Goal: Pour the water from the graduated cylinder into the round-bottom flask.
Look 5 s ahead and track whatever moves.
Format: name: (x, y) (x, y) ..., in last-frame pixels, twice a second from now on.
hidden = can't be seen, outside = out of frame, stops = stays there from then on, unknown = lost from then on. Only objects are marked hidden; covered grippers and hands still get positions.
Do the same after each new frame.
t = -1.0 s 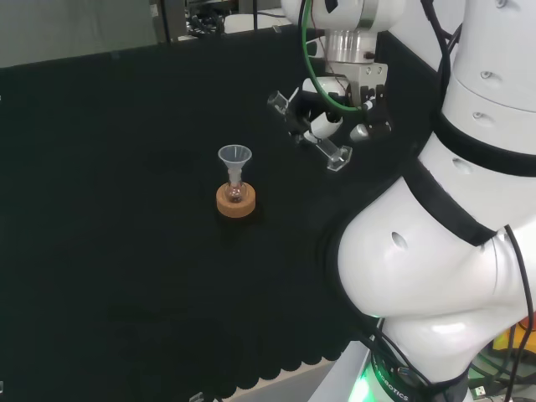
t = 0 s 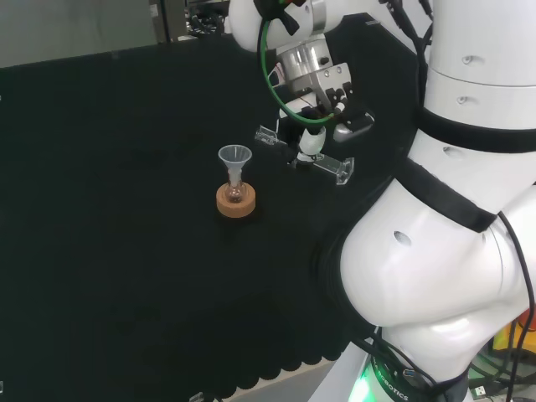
clear glass graduated cylinder: (304, 153) (300, 149) (296, 150) (296, 148) (296, 145) (295, 143) (295, 142) (294, 141) stops
robot's hand: (297, 166) (295, 162) (294, 164) (294, 162) (296, 159) (296, 157) (296, 156) (297, 155) (296, 154) stops

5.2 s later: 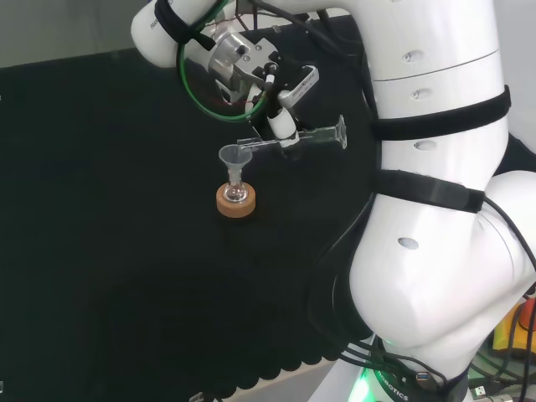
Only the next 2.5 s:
robot's hand: (295, 153) (294, 153) (292, 154) (285, 154) (278, 151) unknown

